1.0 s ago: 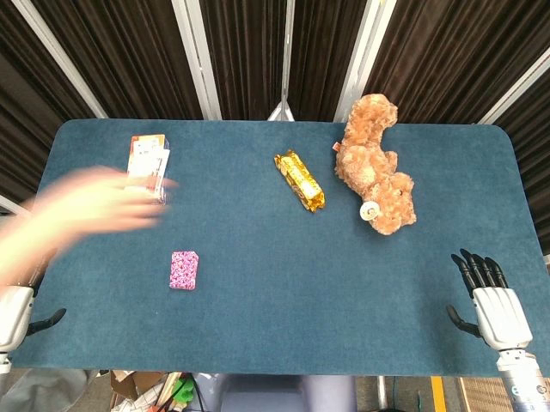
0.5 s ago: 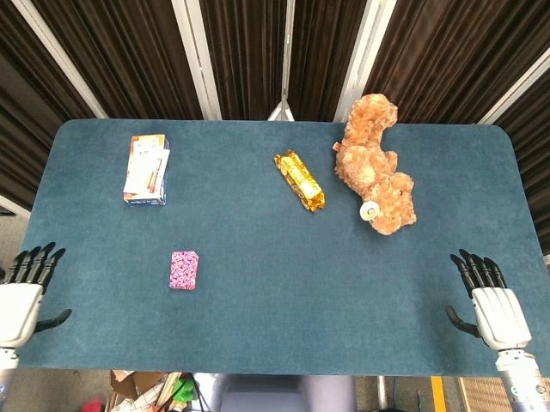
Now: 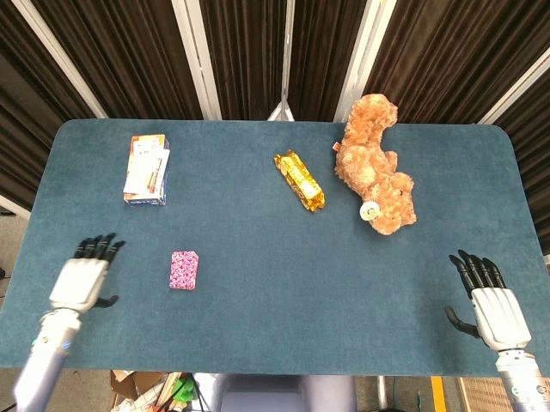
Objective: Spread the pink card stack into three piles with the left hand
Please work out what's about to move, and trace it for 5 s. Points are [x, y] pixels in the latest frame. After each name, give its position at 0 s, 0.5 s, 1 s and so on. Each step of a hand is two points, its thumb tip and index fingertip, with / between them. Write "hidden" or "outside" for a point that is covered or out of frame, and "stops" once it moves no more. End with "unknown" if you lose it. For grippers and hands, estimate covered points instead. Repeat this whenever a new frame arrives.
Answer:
pink patterned card pile: [184, 270] [184, 270] [184, 270] [187, 269] [161, 262] [149, 272] [144, 274] stops
left robot hand: [118, 297]/[125, 242] [168, 299]/[180, 246] [176, 294]/[188, 246] [180, 291]/[190, 246] [153, 285]/[165, 239] [141, 295]/[151, 250] [136, 298]/[145, 248] [133, 300]/[143, 251] [137, 298]/[147, 245] [158, 291]/[167, 237] [177, 293]/[188, 245]

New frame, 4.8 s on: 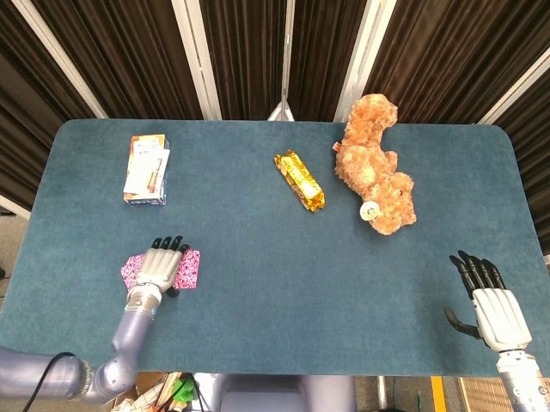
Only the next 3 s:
pink patterned card pile: [186, 270] [186, 270] [187, 270] [195, 268] [213, 271] [221, 273] [221, 273]
left robot hand: [177, 294]/[188, 246] [176, 291]/[188, 244] [180, 290]/[190, 246] [185, 289]/[197, 246] [203, 292]/[216, 249] [212, 295]/[227, 245] [187, 291]/[200, 234]

